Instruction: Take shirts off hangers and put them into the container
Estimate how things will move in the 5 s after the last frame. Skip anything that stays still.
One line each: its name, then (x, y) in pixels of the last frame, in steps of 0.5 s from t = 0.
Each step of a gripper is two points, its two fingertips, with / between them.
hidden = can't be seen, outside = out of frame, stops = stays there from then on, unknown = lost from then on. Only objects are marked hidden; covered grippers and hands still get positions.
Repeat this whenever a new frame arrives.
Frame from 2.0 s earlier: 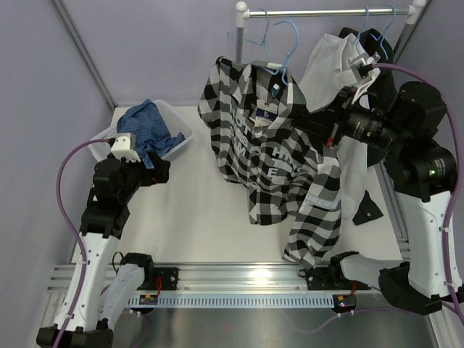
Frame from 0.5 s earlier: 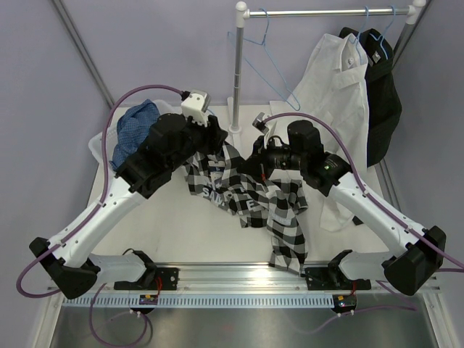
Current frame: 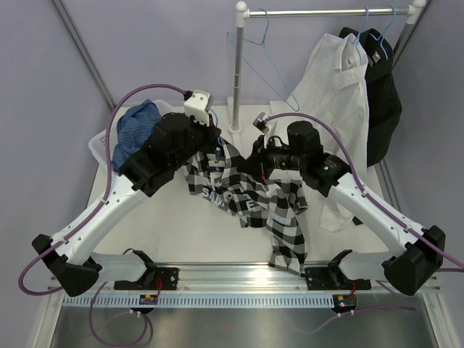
black and white checkered shirt: (251, 196) (250, 195) (247, 194) (245, 194) (243, 195) (241, 196) (238, 196) (238, 200) stops
light blue wire hanger: (225, 154) (224, 156) (222, 157) (221, 158) (221, 159) (222, 159) (222, 159) (229, 167) (237, 176) (238, 176) (249, 180)
robot's left gripper: (219, 129)/(219, 129) (214, 122)/(214, 122) (209, 125)/(209, 125) (206, 127)/(206, 127) (206, 128)/(206, 128) (203, 130)/(203, 130) (196, 133)/(196, 133) (215, 140)/(216, 141) (224, 145)/(224, 145) (224, 145)/(224, 145) (205, 140)/(231, 150)
robot's right gripper: (238, 169)/(239, 168) (242, 167)/(258, 156) (228, 161)/(249, 155) (219, 157)/(235, 156) (242, 158)/(242, 158) (287, 158)/(287, 158) (280, 184)/(280, 184) (285, 185)/(304, 181) (254, 188)/(270, 176) (249, 185)/(251, 183) (263, 188)/(263, 188)

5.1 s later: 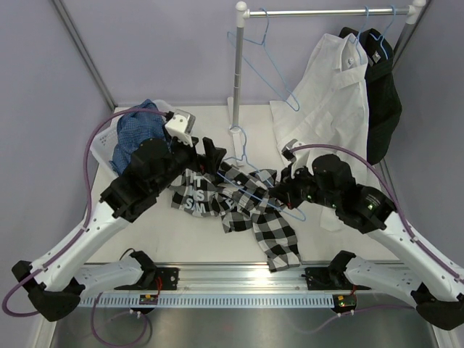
black and white checkered shirt: (236, 203) (236, 203) (236, 203) (236, 203) (236, 203) (236, 203) (236, 203) (235, 203) (233, 202) (230, 200) (227, 195)
light blue wire hanger: (252, 181) (288, 161) (323, 121) (327, 85) (310, 66) (289, 63) (281, 64) stops
robot's left gripper: (199, 140)/(225, 150) (173, 146)/(201, 152) (172, 148)/(201, 154) (171, 147)/(200, 154) (169, 147)/(198, 154) (168, 148)/(197, 155) (168, 148)/(197, 155) (186, 154)/(213, 162) (247, 210)/(272, 221) (251, 232)/(273, 240) (264, 232)/(267, 233)
robot's right gripper: (271, 191)/(271, 191) (302, 192)/(302, 192) (335, 151)/(335, 151) (332, 107)/(332, 107) (321, 70)/(321, 70) (298, 78)/(298, 78) (289, 91)/(306, 86) (314, 118)/(344, 116) (319, 163)/(347, 162) (322, 170)/(349, 168) (320, 171)/(347, 169)

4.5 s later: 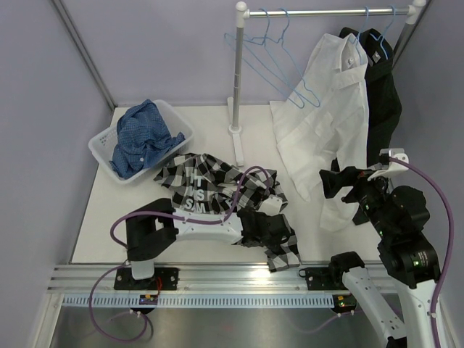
black and white checkered shirt: (231, 201) (227, 196) (224, 190) (222, 187) (221, 186) (219, 186) (218, 185) (215, 184) (213, 183) (206, 182) (202, 182)
robot's left gripper: (250, 231)/(273, 240) (261, 232)/(269, 234) (239, 193)/(239, 193) (179, 158)/(179, 158) (184, 181)/(197, 180) (233, 182)/(258, 189) (259, 201)/(281, 212) (262, 208)/(279, 217) (257, 207)/(257, 207) (203, 160)/(203, 160) (176, 185)/(199, 184)

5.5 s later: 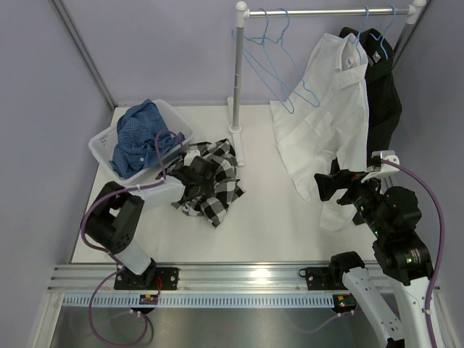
black and white checkered shirt: (204, 181) (203, 183) (166, 129) (133, 115) (123, 127) (129, 135) (139, 134) (138, 136) stops
robot's left gripper: (188, 192)/(207, 189) (198, 187)/(198, 187) (168, 121)/(169, 121) (99, 68)/(100, 68) (116, 122)/(117, 121) (133, 124)/(134, 123) (157, 128)/(158, 128) (156, 136)/(157, 136) (135, 118)/(150, 106) (125, 135)/(144, 121) (94, 153)/(123, 140)

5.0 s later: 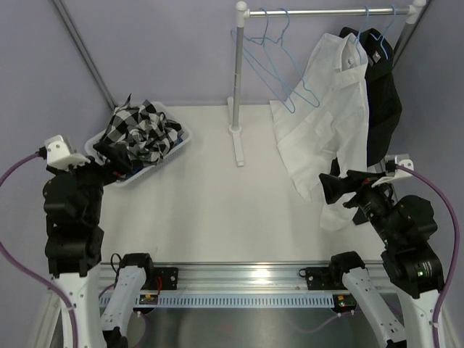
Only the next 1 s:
robot's left gripper: (94, 156)/(123, 144) (99, 194)/(130, 190) (100, 207)/(130, 202)
robot's right gripper: (322, 173)/(348, 170) (353, 188)/(384, 187) (356, 195)/(388, 195)

